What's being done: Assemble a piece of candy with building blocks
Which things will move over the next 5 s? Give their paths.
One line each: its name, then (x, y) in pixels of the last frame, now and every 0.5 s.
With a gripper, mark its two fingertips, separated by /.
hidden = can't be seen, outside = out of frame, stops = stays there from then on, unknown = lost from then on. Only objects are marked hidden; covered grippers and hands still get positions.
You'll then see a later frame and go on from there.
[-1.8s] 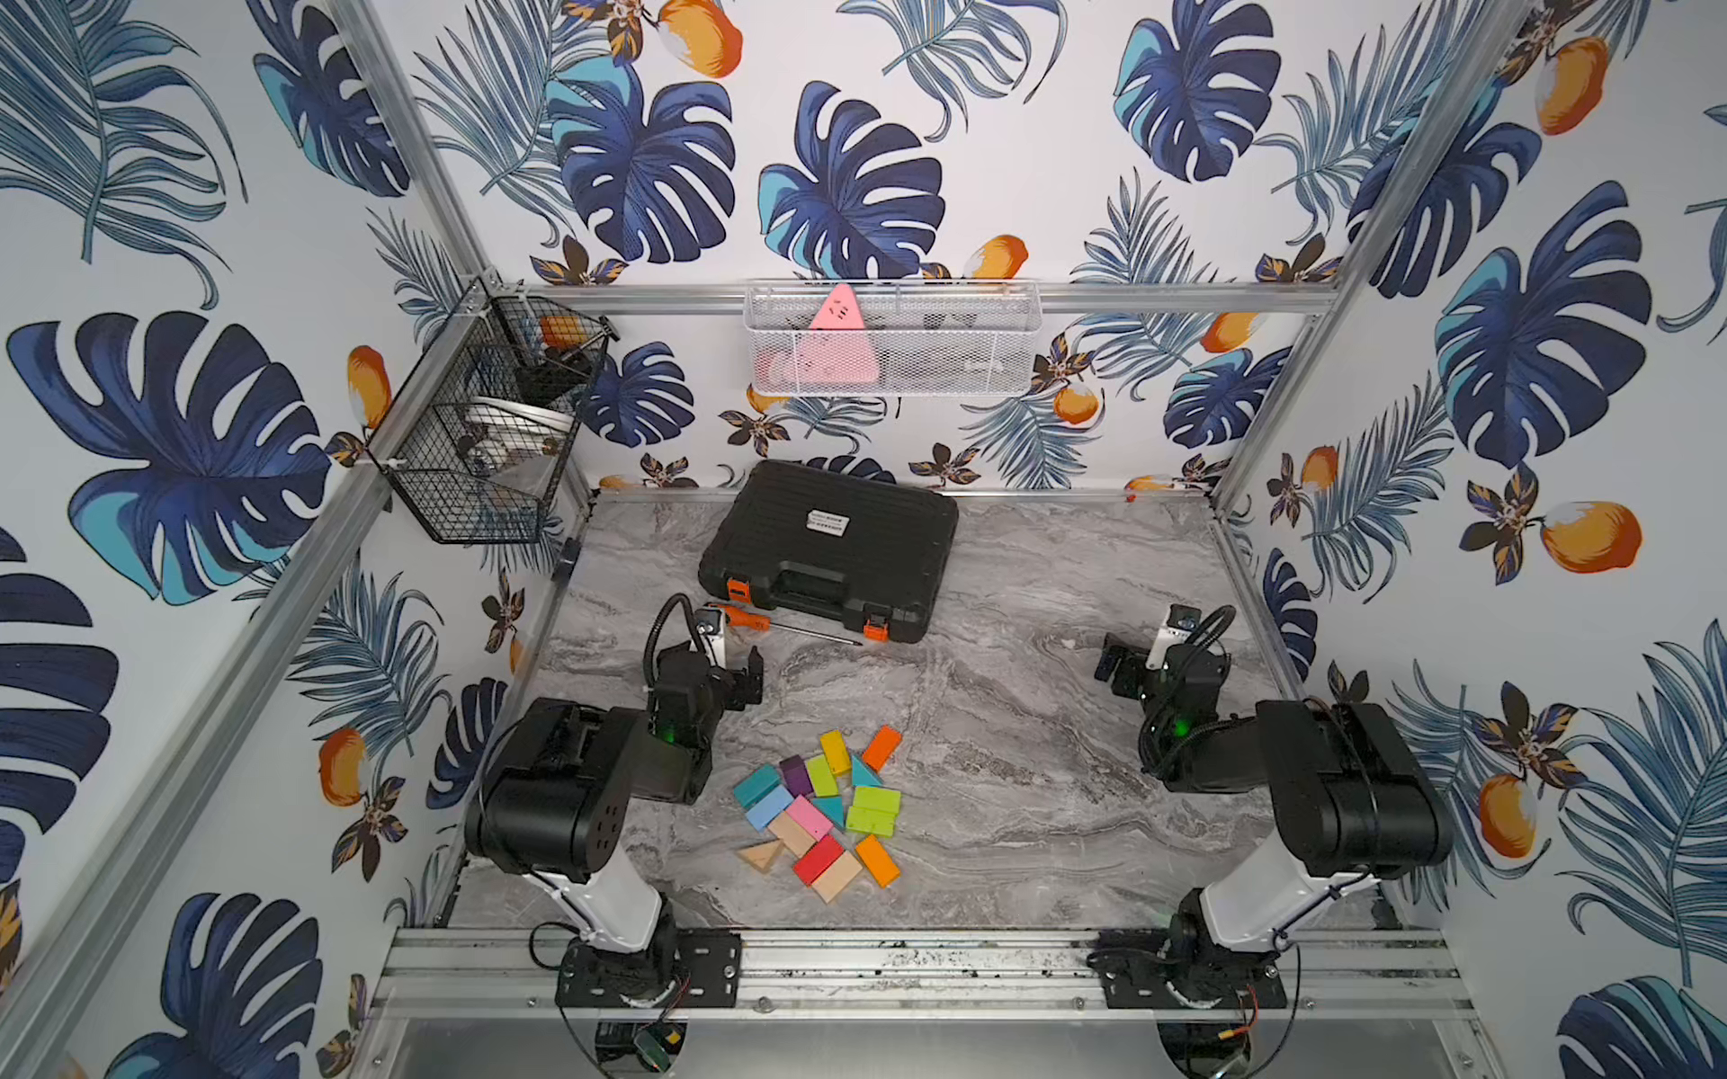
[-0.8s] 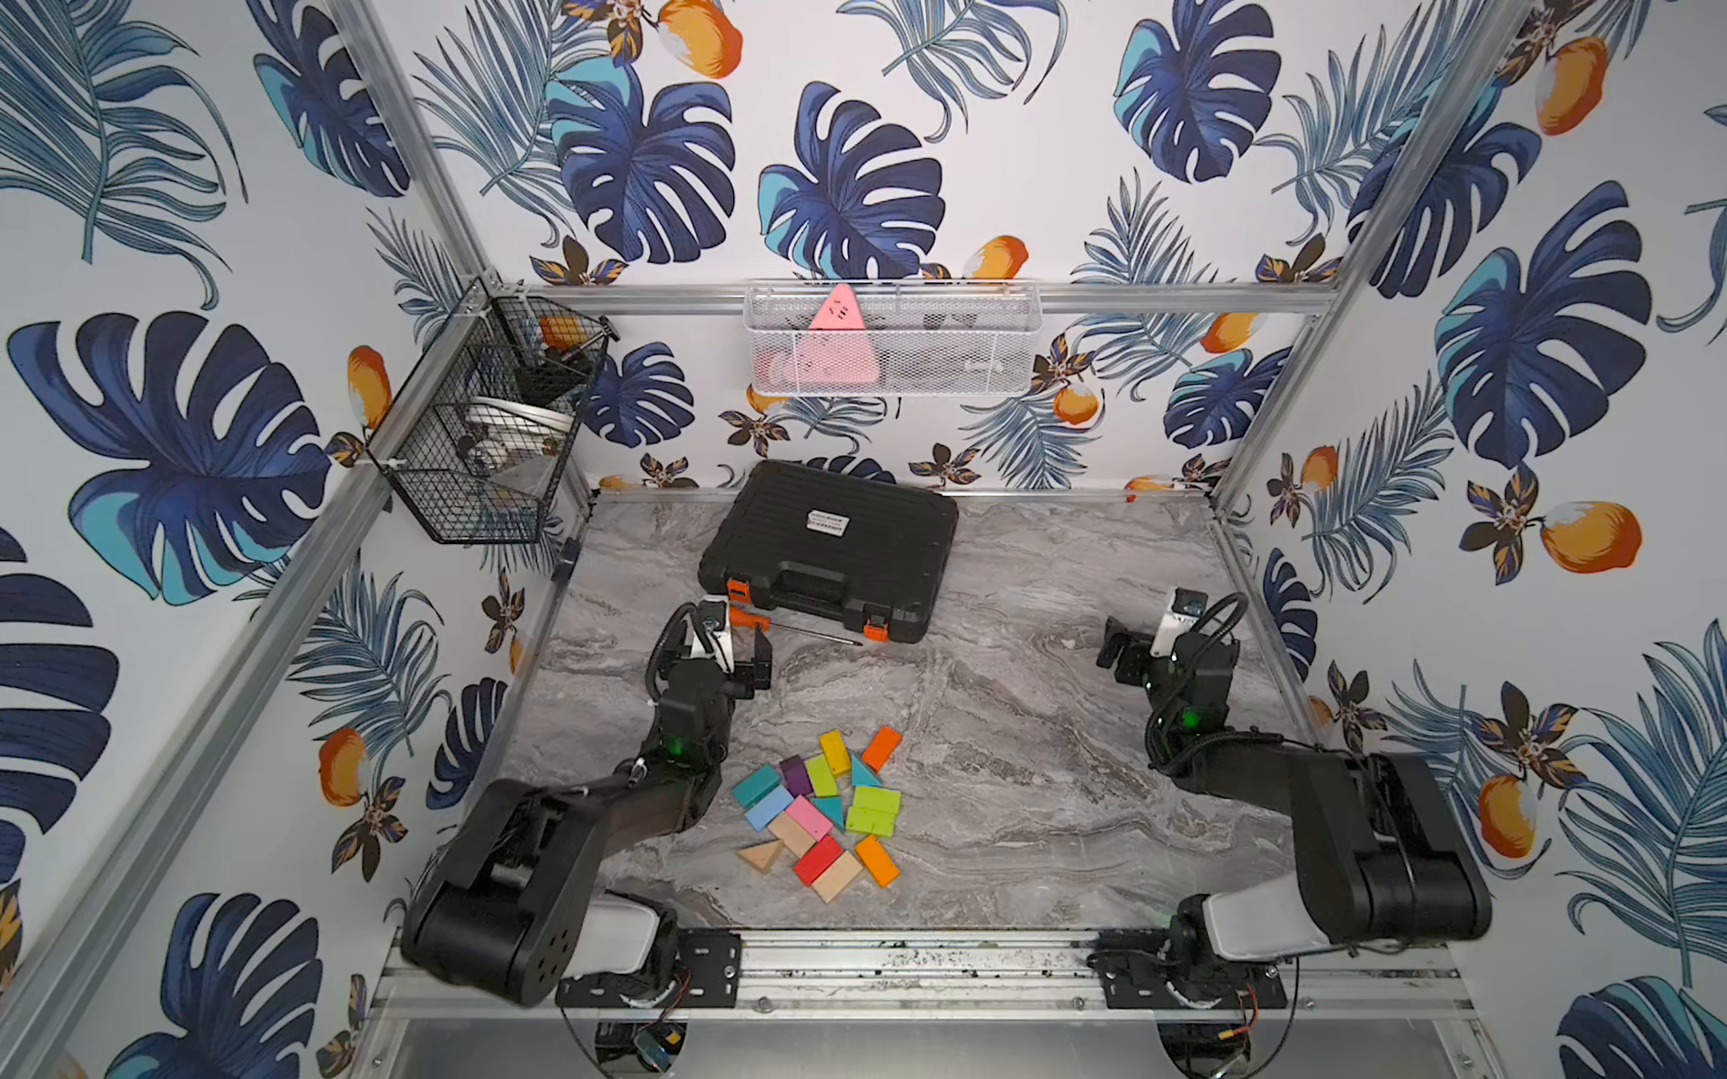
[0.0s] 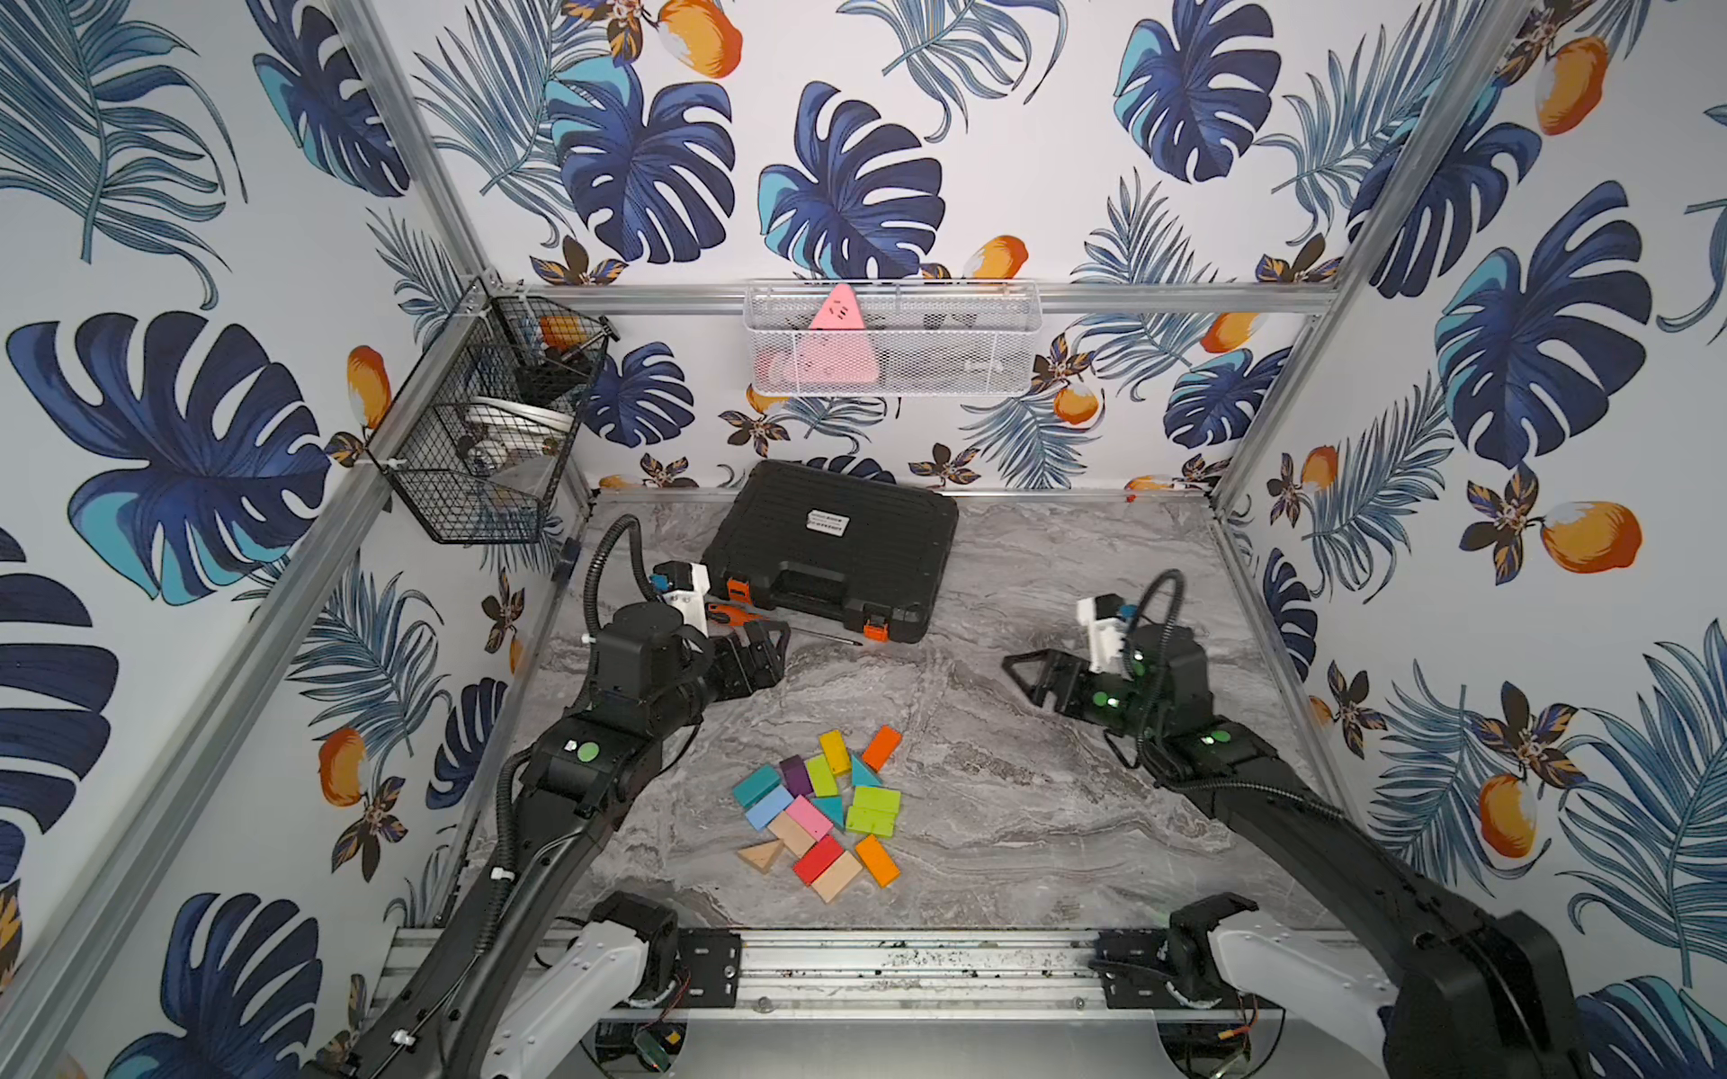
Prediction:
lime green block: (877, 801) (877, 801) (877, 801) (872, 796) hidden hidden (947, 682) (943, 696) (934, 696) stops
lime green block: (869, 820) (869, 820) (869, 820) (861, 817) (847, 816) stops
robot's left gripper: (726, 641)/(788, 629) (677, 691)/(745, 689) (665, 694)/(736, 690) (665, 695)/(736, 691) (665, 696)/(736, 691) (666, 696)/(737, 691) (671, 697)/(741, 692) (678, 698)/(747, 694) (680, 698)/(749, 695) (681, 699)/(750, 695) (760, 695)/(810, 699)
robot's right gripper: (1001, 663)/(1036, 674) (897, 784)/(924, 760) (904, 822)/(922, 790) (890, 817)/(906, 786) (869, 812)/(878, 793) (929, 780)/(937, 761) (945, 692)/(949, 674) (945, 709)/(945, 692) (930, 709)/(928, 690) (926, 718)/(923, 685) (943, 660)/(966, 613)

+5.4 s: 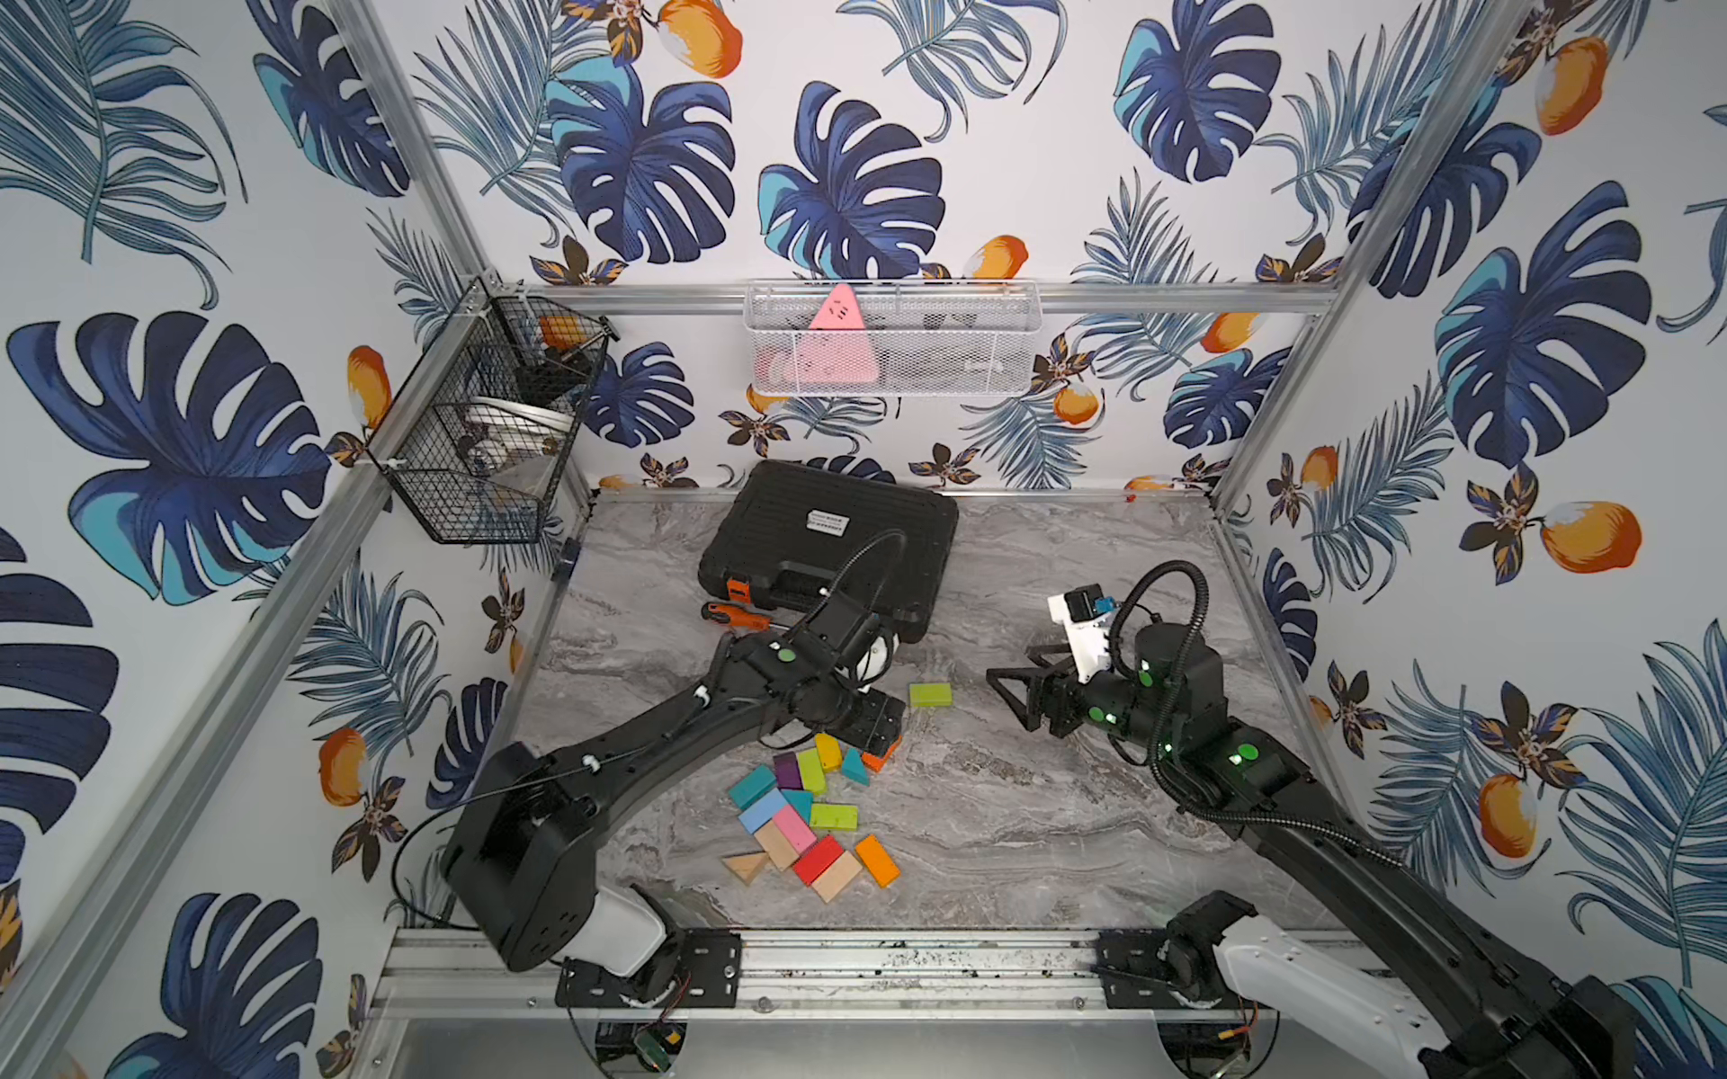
robot's left gripper: (850, 712)/(899, 735) (860, 736)/(904, 769) (864, 731)/(902, 759) (870, 744)/(890, 759) (896, 710)/(911, 723) (972, 667)/(981, 682) (991, 689)/(996, 706) (979, 689)/(981, 707) (969, 687)/(971, 706) (968, 687)/(970, 705) (968, 672)/(973, 710)
robot's right gripper: (989, 673)/(1028, 653) (1010, 708)/(1054, 693) (1010, 712)/(1055, 699) (1008, 718)/(1053, 706) (1020, 725)/(1069, 723) (1048, 718)/(1100, 721) (1044, 724)/(1096, 727) (1037, 725)/(1088, 725) stops

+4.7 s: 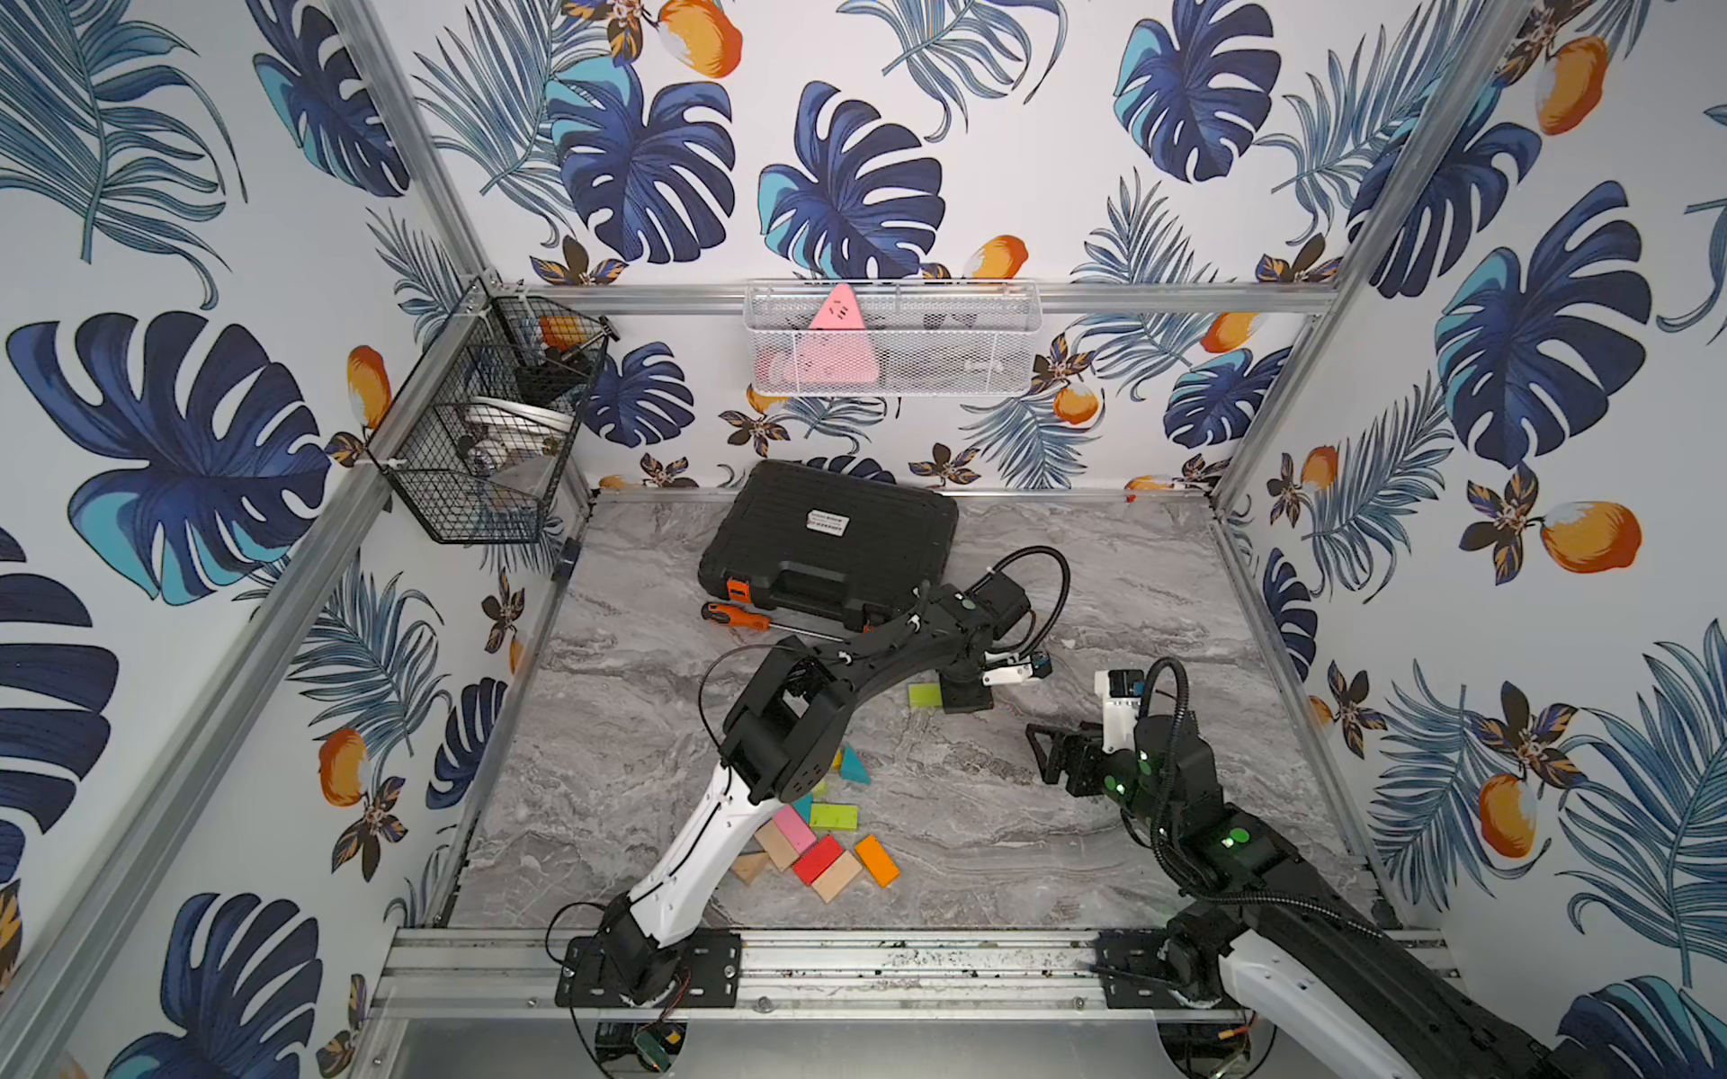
yellow block: (826, 747) (826, 747) (826, 747) (826, 747) (826, 747) (826, 747) hidden hidden hidden hidden (896, 712)
robot's left gripper: (965, 677)/(969, 710) (981, 663)/(988, 703) (914, 544)/(950, 578) (738, 636)/(792, 653) (709, 653)/(764, 663) stops
robot's right gripper: (1030, 729)/(1081, 728) (1029, 729)/(1080, 728) (1020, 732)/(1064, 727) (870, 739)/(909, 723) (817, 749)/(856, 733) (798, 733)/(835, 717) (811, 741)/(840, 721) (832, 752)/(860, 731) (845, 758)/(867, 742) (845, 758)/(859, 745) (884, 712)/(894, 697)

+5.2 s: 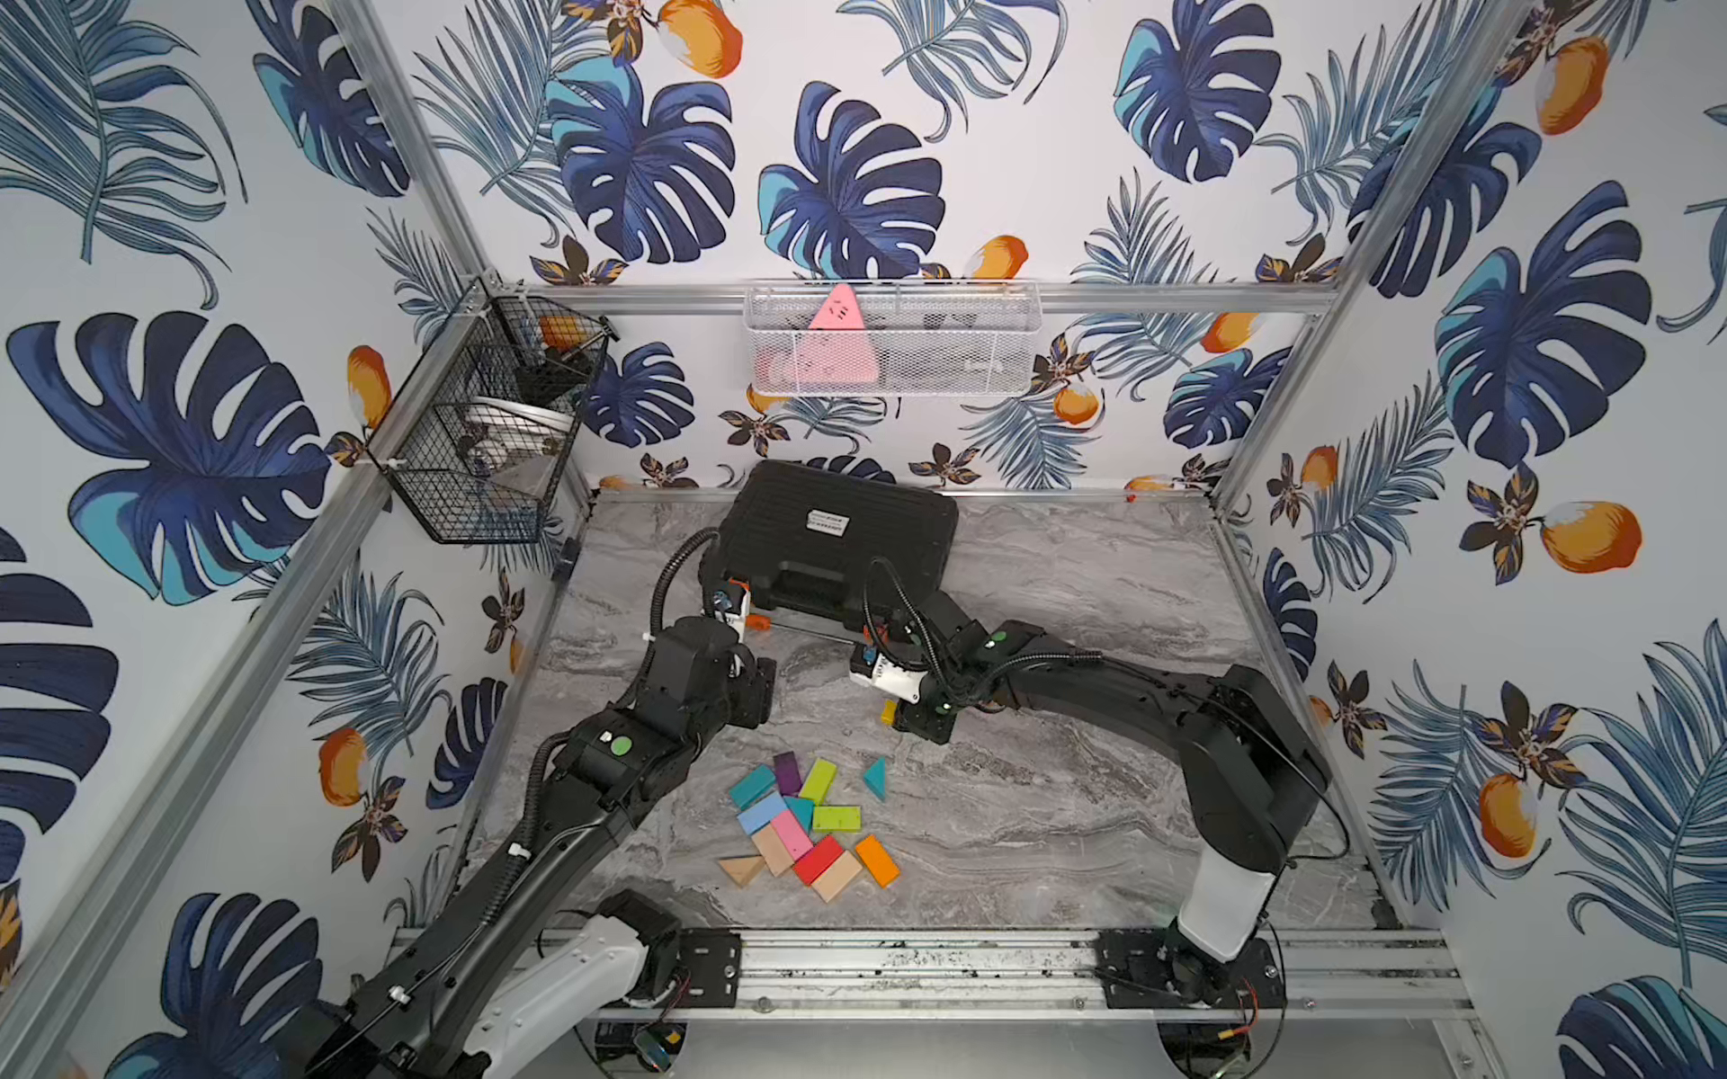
yellow block: (896, 712) (909, 734) (920, 730) (931, 726) stops
robot's left gripper: (716, 653)/(769, 663) (724, 656)/(776, 667) (726, 656)/(778, 667) (727, 657)/(779, 668) (728, 657)/(779, 669) (729, 658)/(780, 669) (733, 662)/(784, 673) (787, 710)/(828, 713) (814, 742)/(854, 752) (805, 771)/(845, 783) (812, 772)/(839, 779)
robot's right gripper: (896, 726)/(902, 708) (914, 743)/(918, 725) (917, 740)/(920, 722) (933, 737)/(936, 719) (932, 744)/(932, 726) (929, 745)/(930, 721) (915, 735)/(920, 698) (901, 722)/(916, 687) (915, 739)/(934, 709) (912, 731)/(933, 699) (915, 724)/(937, 693)

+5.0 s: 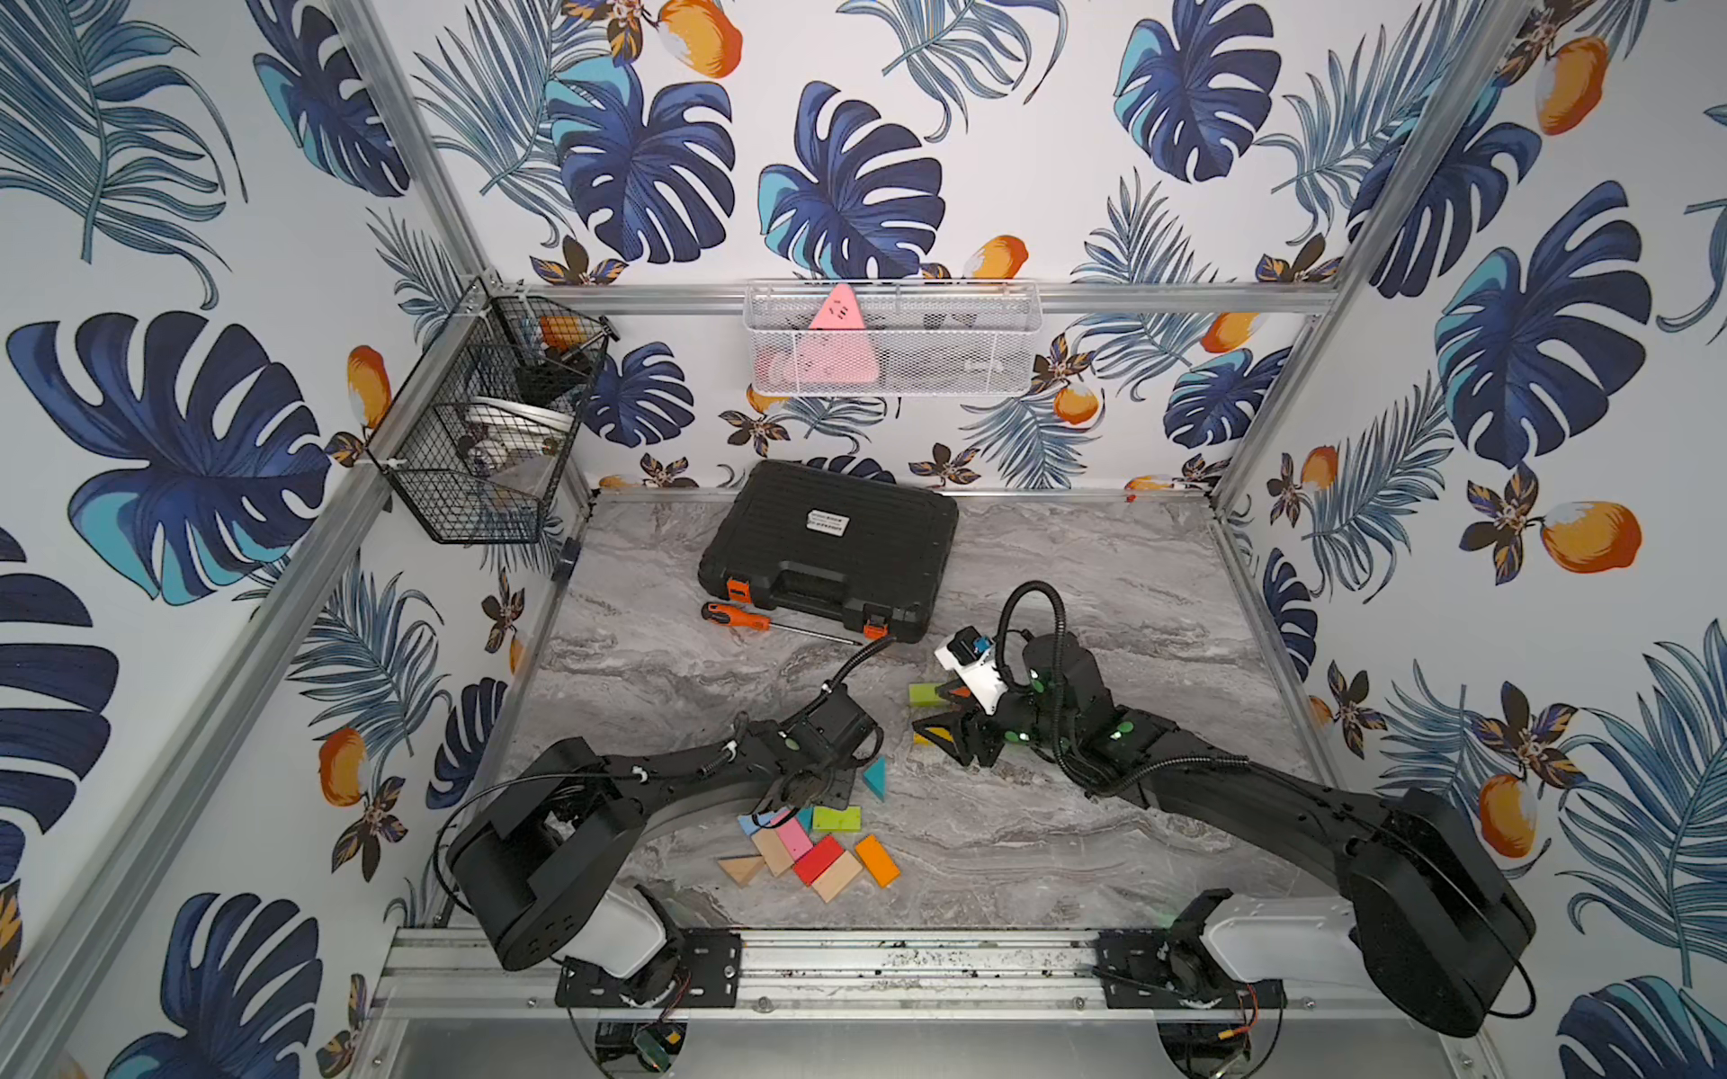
robot's left gripper: (812, 772)/(839, 779) (813, 749)/(832, 755) (895, 689)/(912, 702) (987, 697)/(998, 715) (1008, 724)/(1015, 744) (997, 731)/(1002, 751) (996, 723)/(1000, 743) (994, 723)/(996, 743) (984, 722)/(987, 741) (981, 712)/(987, 749) (986, 705)/(992, 746)
robot's right gripper: (915, 724)/(937, 693) (940, 713)/(971, 681) (1040, 672)/(1090, 671) (1091, 670)/(1144, 690) (1101, 666)/(1155, 688) (1095, 672)/(1151, 693) (1090, 668)/(1145, 689) stops

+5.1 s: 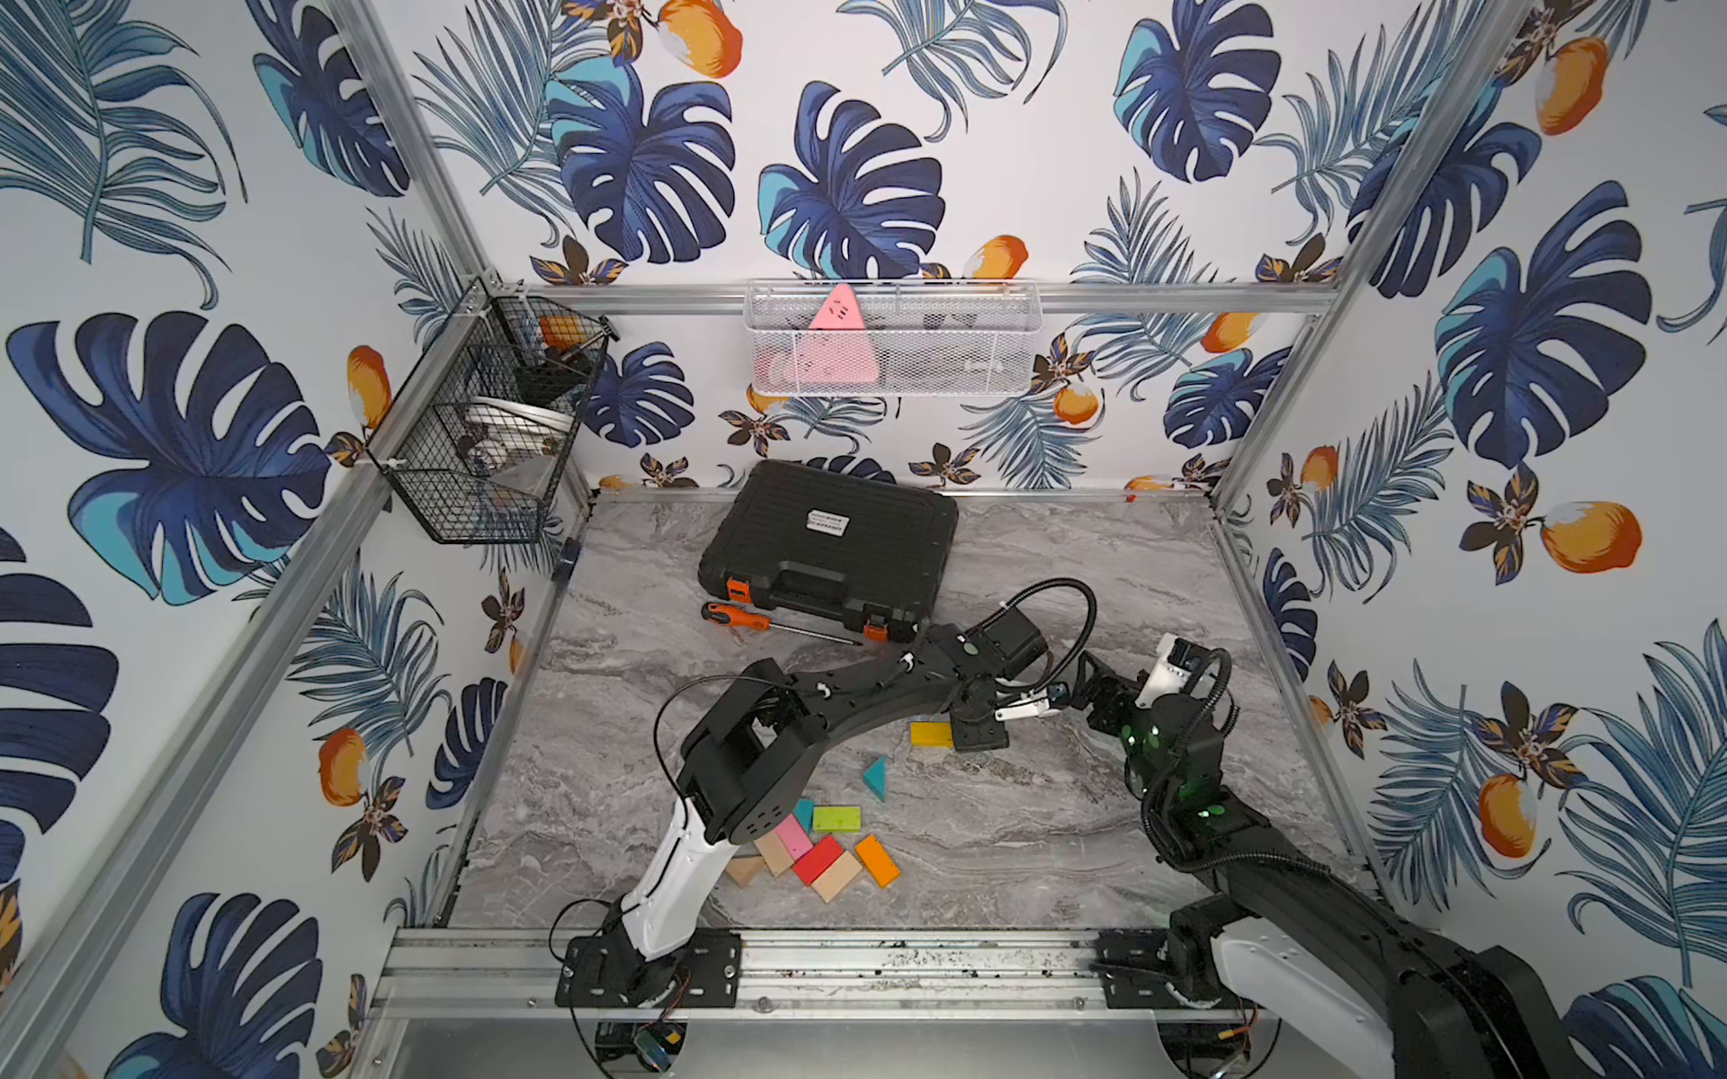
lime green block: (837, 817) (837, 817) (837, 817) (837, 817) (837, 817) (837, 813) (837, 808) (837, 804) (863, 794) (890, 784) (917, 774)
robot's left gripper: (983, 700)/(989, 742) (959, 626)/(976, 668) (772, 655)/(825, 687) (674, 671)/(754, 689) (659, 672)/(740, 689) (668, 671)/(747, 689) (670, 671)/(750, 690) (675, 671)/(754, 691) (678, 671)/(756, 692) (692, 672)/(769, 696) (701, 673)/(775, 698)
robot's right gripper: (1085, 656)/(1139, 676) (1075, 658)/(1129, 674) (911, 714)/(944, 696) (841, 839)/(853, 790) (844, 853)/(853, 801) (835, 843)/(840, 800) (829, 831)/(832, 804) (836, 810)/(839, 788) (868, 745)/(874, 724) (912, 780)/(918, 759) (914, 787)/(919, 768)

